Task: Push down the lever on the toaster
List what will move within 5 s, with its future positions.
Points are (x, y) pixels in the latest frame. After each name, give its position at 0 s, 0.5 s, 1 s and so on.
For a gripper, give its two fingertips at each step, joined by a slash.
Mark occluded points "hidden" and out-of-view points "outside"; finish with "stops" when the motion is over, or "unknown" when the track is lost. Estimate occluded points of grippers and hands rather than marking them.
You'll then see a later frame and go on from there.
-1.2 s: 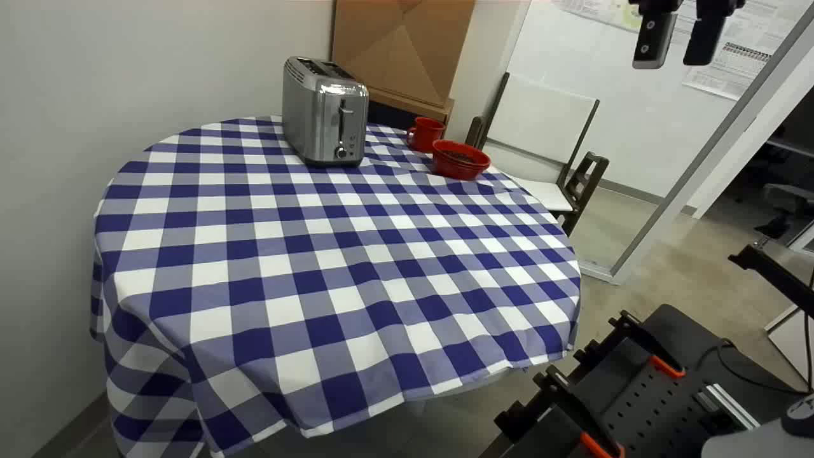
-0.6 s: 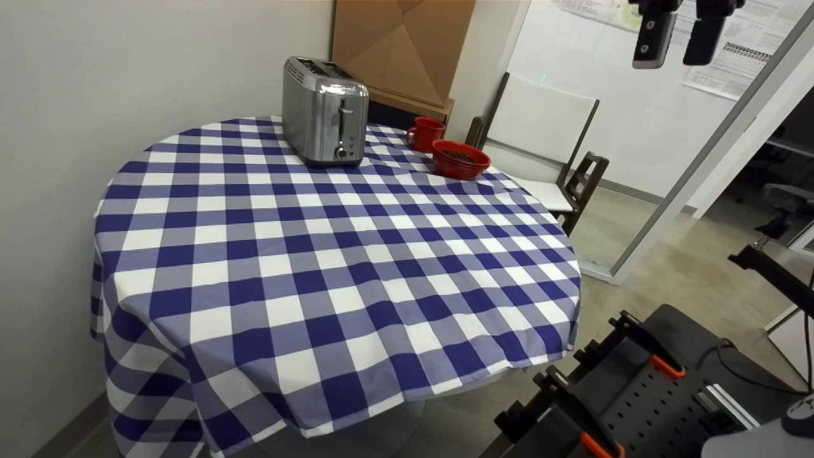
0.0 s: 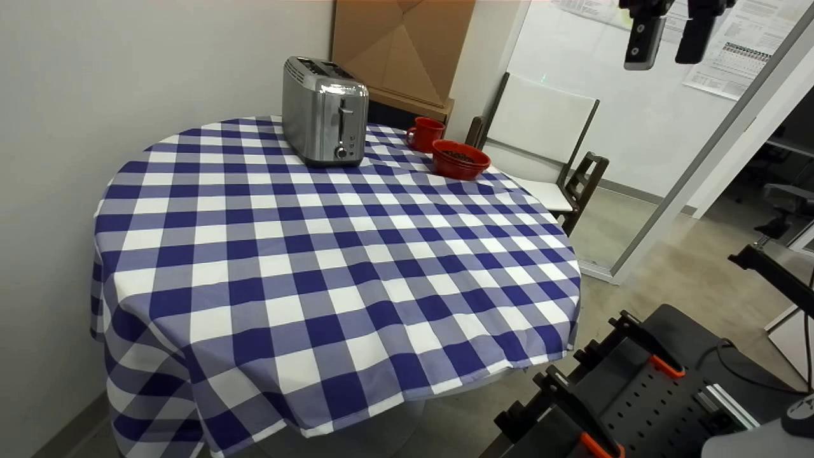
toaster lever: (346, 111) (346, 111) (346, 111) (346, 111) (346, 111) (346, 111) (346, 111) (346, 111) (346, 111) (345, 130) (344, 140)
gripper: (683, 62)/(635, 70) (595, 60)/(548, 70) (505, 42)/(460, 46) (457, 25)/(416, 31) (416, 52)/(401, 56) (388, 51)/(388, 51) (373, 67)/(372, 67) (361, 86)/(360, 86) (350, 105)/(350, 105) (350, 125)/(350, 125) (354, 138)/(353, 138)

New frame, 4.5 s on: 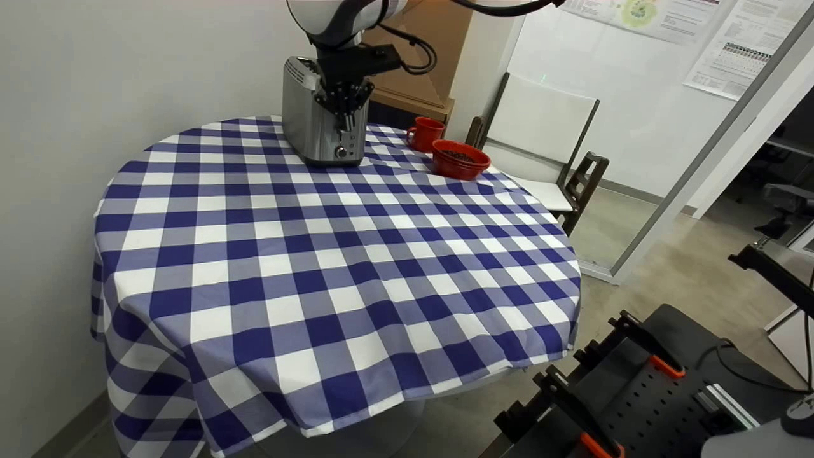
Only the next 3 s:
gripper: (351, 127)/(350, 128) (354, 138)/(354, 138) (361, 144)/(347, 150) (402, 94)/(368, 103) (438, 87)/(402, 96) (438, 56)/(397, 74) (489, 41)/(434, 46)

